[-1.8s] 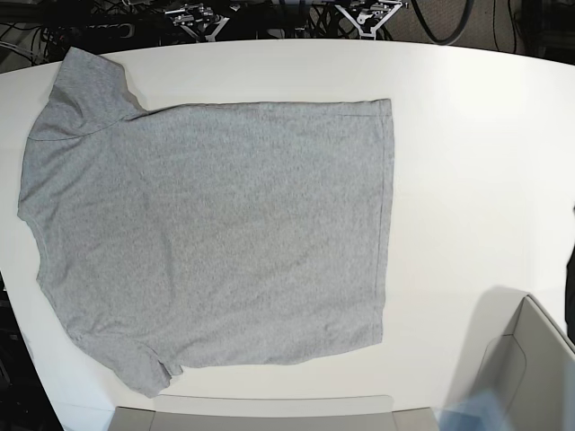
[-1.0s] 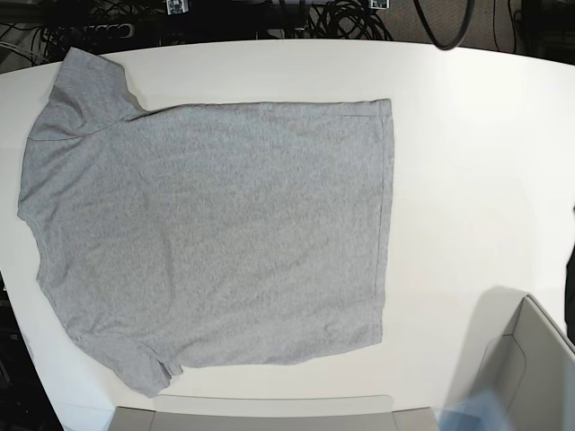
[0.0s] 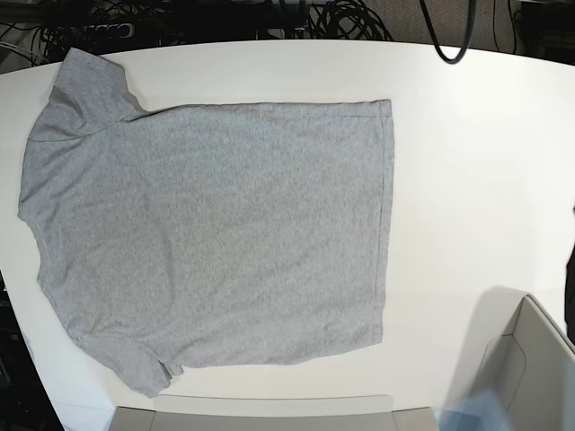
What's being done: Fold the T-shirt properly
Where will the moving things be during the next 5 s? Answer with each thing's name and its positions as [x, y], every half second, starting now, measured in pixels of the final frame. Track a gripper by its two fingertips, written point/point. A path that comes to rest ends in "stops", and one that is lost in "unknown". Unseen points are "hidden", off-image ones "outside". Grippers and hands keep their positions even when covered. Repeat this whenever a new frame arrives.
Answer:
robot's left gripper: outside [399, 3]/[388, 1] [400, 20]/[388, 18] stops
robot's right gripper: [165, 4]/[165, 4] [111, 41]/[98, 40] [39, 71]/[27, 61] [36, 107]/[25, 97] [41, 93]/[25, 85] [43, 92]/[28, 82] [62, 86]/[46, 75] [71, 77]/[55, 66] [50, 82]/[33, 70] [68, 75]/[51, 64] [66, 72]/[49, 62]

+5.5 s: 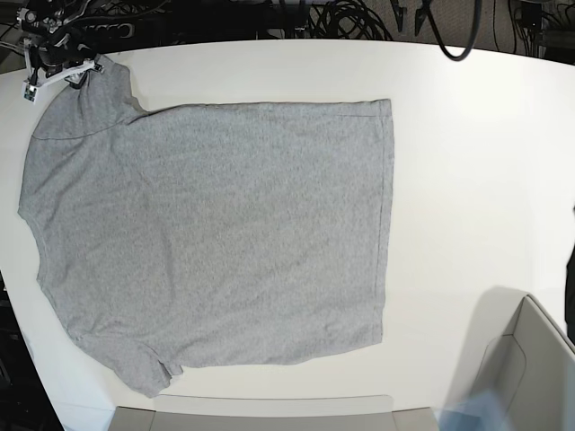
grey T-shirt: [200, 228] [200, 230] [200, 230] [200, 231] [200, 231] [200, 231] [200, 232] [200, 232] [200, 231] [208, 218] [235, 192]
robot's left gripper: [396, 19]/[384, 18] [396, 20]/[384, 18] [365, 51]/[347, 48] [349, 101]/[327, 99] [371, 98]/[352, 98] [355, 106]/[338, 104] [342, 99]/[340, 99] [344, 93]/[342, 93] [350, 89]/[348, 88] [372, 76]/[370, 76] [411, 60]/[409, 60]
robot's right gripper: [78, 74]/[61, 64] [77, 81]/[60, 71] [76, 85]/[59, 76] [72, 87]/[54, 78] [70, 88]/[52, 79] [70, 88]/[53, 80] [66, 89]/[60, 87] [61, 92]/[59, 91] [60, 91]/[58, 91] [54, 81]/[52, 81] [41, 86]/[40, 85]

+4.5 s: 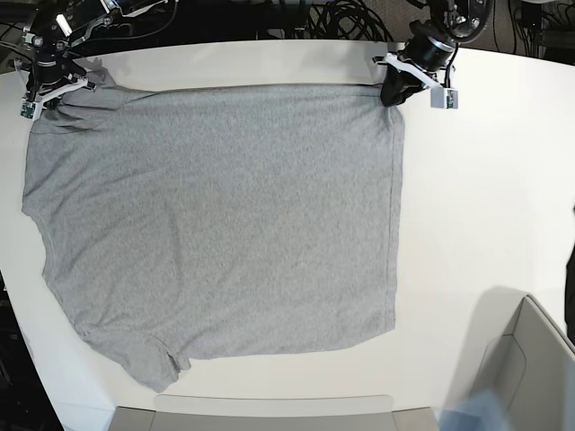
grey T-shirt: [208, 218] [235, 192] [241, 187] stops
robot's left gripper: [372, 76]/[370, 76] [411, 60]/[409, 60] [410, 74]/[409, 74] [411, 73]/[409, 72] [412, 72]/[410, 71] [405, 70]/[403, 69] [405, 71]/[403, 70] [405, 68]/[403, 68] [405, 69]/[403, 69] [404, 72]/[402, 72] [409, 76]/[407, 76]
robot's right gripper: [54, 81]/[52, 81] [41, 86]/[40, 85] [22, 100]/[22, 100] [33, 26]/[32, 25] [114, 76]/[113, 76] [129, 203]/[128, 203] [251, 302]/[250, 301] [260, 179]/[259, 179] [213, 72]/[212, 72] [170, 38]/[154, 38] [137, 29]/[120, 30]

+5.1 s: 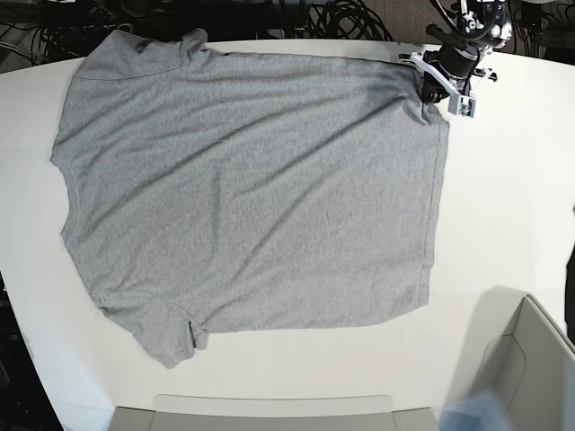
robot's left gripper: [409, 77]/[407, 77] [409, 77]/[407, 77] [409, 77]/[407, 77] [409, 77]/[407, 77] [409, 77]/[407, 77] [409, 80]/[407, 80] [409, 81]/[407, 80] [409, 81]/[408, 80] [410, 81]/[408, 80] [411, 86]/[409, 85] [434, 116]/[432, 115]
robot's right gripper: [136, 29]/[119, 30] [104, 54]/[88, 53] [128, 57]/[115, 54] [118, 56]/[105, 53] [113, 51]/[100, 48] [109, 55]/[96, 52] [117, 61]/[104, 58] [121, 65]/[111, 62] [120, 57]/[120, 57] [107, 58]/[106, 58] [70, 95]/[70, 95]

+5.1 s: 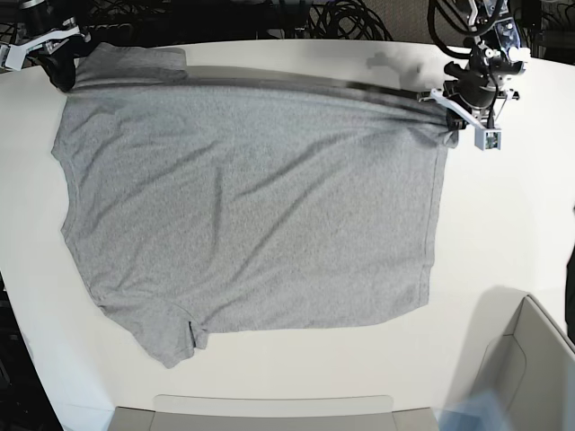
grey T-shirt: [239, 198] [239, 214] [240, 230] [242, 238] [244, 243] [247, 248] [249, 251] stops
robot's left gripper: [434, 125]/[432, 125] [431, 156]/[429, 156] [429, 165]/[427, 165] [427, 192]/[426, 192] [436, 207]/[434, 207] [432, 220]/[430, 220] [440, 219]/[430, 220] [449, 227]/[437, 227] [450, 208]/[437, 208] [450, 208]/[437, 207] [432, 186]/[416, 185]
robot's right gripper: [64, 107]/[64, 107] [54, 156]/[53, 156] [55, 191]/[55, 191] [60, 226]/[60, 225] [69, 241]/[69, 241] [64, 255]/[64, 255] [71, 263]/[58, 258] [89, 265]/[72, 256] [57, 212]/[43, 199] [67, 194]/[54, 182] [81, 200]/[66, 190]

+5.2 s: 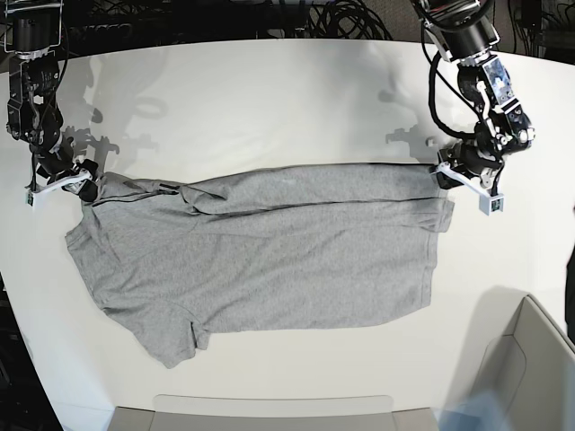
grey T-shirt: [251, 251] [251, 251] [252, 241] [268, 208] [275, 179] [282, 175] [285, 173] [287, 171] [290, 168] [293, 165] [296, 162]
robot's left gripper: [439, 186]/[424, 186] [416, 182]/[415, 181] [435, 158]/[433, 157] [453, 115]/[451, 114] [464, 83]/[462, 82] [471, 76]/[466, 74] [483, 78]/[468, 71] [506, 97]/[491, 90] [509, 161]/[492, 155] [503, 160]/[486, 154] [503, 160]/[486, 155]
robot's right gripper: [81, 200]/[66, 189] [77, 191]/[74, 190] [63, 173]/[61, 171] [63, 132]/[60, 131] [70, 112]/[68, 111] [85, 116]/[75, 114] [67, 131]/[48, 125] [49, 173]/[29, 166] [129, 249]/[108, 245] [130, 208]/[109, 205] [127, 239]/[105, 235]

